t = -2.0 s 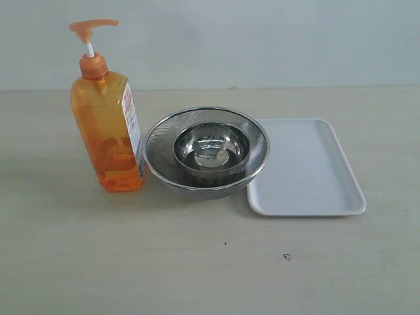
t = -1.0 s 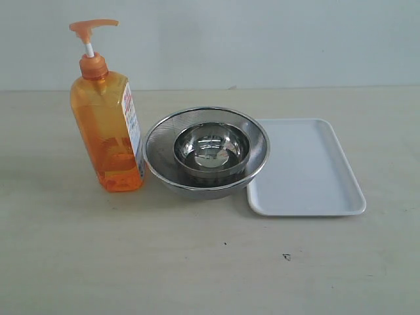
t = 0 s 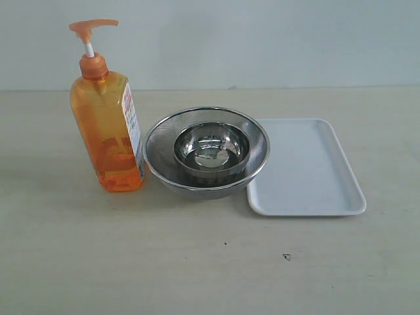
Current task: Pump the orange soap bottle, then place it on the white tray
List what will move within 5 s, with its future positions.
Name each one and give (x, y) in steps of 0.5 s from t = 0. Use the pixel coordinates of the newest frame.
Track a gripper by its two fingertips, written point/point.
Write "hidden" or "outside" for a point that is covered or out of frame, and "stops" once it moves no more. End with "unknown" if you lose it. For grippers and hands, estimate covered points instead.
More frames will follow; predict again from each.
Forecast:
robot's left gripper: outside outside (126, 106)/(130, 108) (93, 131)/(96, 131) (107, 159)/(112, 160) (74, 141)/(146, 153) (48, 131)/(122, 128) (55, 117)/(125, 114) (69, 111)/(133, 109) (75, 93)/(138, 93) (89, 98)/(131, 98)

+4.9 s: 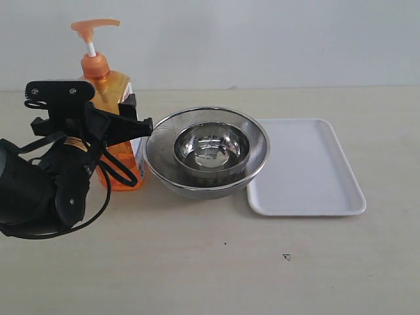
orange soap pump bottle: (109, 119) (109, 119) (114, 118) (121, 117) (130, 116) (131, 116) (134, 114) (136, 114) stops
robot's left gripper: (90, 98)/(131, 98) (89, 98)/(131, 98) (92, 93)/(134, 102) (113, 90)/(150, 111) (119, 88)/(156, 108) (121, 89)/(157, 109) (126, 86)/(161, 107) (127, 86)/(162, 107) (129, 88)/(164, 110) stops
robot's right gripper: outside outside outside outside outside outside outside outside outside outside (178, 25)/(178, 25)

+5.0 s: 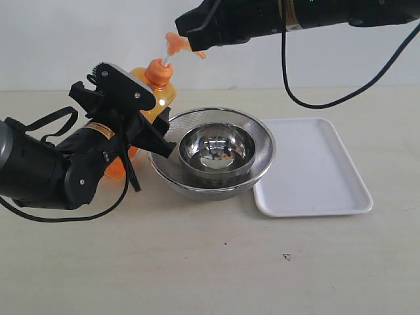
robot's right gripper: (178, 23)/(178, 23) (181, 25)/(181, 25) (175, 26)/(175, 26) (174, 31)/(174, 31) (173, 36)/(173, 36) (173, 38)/(173, 38) (174, 38)/(174, 38) (172, 39)/(172, 39) (169, 43)/(169, 43) stops

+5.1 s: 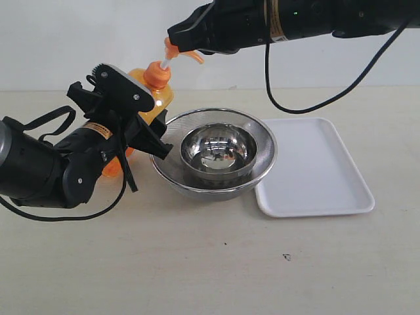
robot's right gripper: (168, 44)/(168, 44) (179, 27)/(179, 27) (182, 9)/(182, 9) (176, 33)/(176, 33) (173, 38)/(173, 38) (172, 39)/(172, 39) (170, 42)/(170, 42) (169, 43)/(169, 43) (168, 43)/(168, 43) (167, 45)/(167, 45) (165, 47)/(165, 47)

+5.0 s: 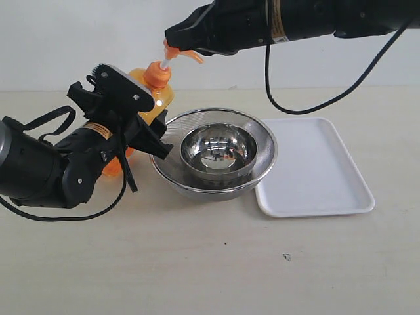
orange soap pump bottle: (136, 113) (139, 114) (132, 107) (114, 63) (206, 10) (299, 34) (334, 59) (346, 86) (344, 100) (342, 106) (340, 111)
robot's left gripper: (131, 92)/(164, 115) (133, 92)/(166, 116) (131, 90)/(165, 113) (69, 25)/(117, 45) outside outside/(351, 7) (347, 19)/(402, 30) (321, 58)/(368, 67) (326, 77)/(373, 85) (317, 66)/(387, 78) (322, 64)/(392, 79)
robot's right gripper: (165, 47)/(165, 47) (174, 30)/(174, 30) outside outside outside outside outside outside outside outside outside

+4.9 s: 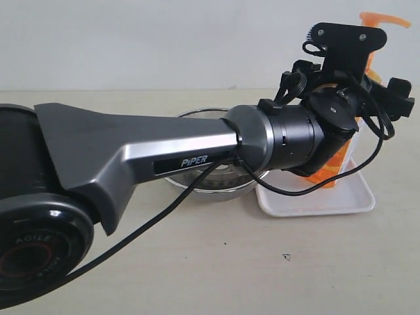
robot's left gripper: (321, 67)/(392, 80) (321, 33)/(394, 51) (331, 10)/(405, 52) (332, 28)/(362, 44) (357, 36)/(361, 38) (365, 37)/(369, 39) (289, 55)/(292, 57) (223, 40)/(226, 42) (244, 58)/(246, 60) (268, 68)/(270, 70) (281, 74)/(282, 75)
robot's right gripper: outside outside outside outside outside outside outside outside outside (412, 114)/(412, 114) (409, 91)/(409, 91)

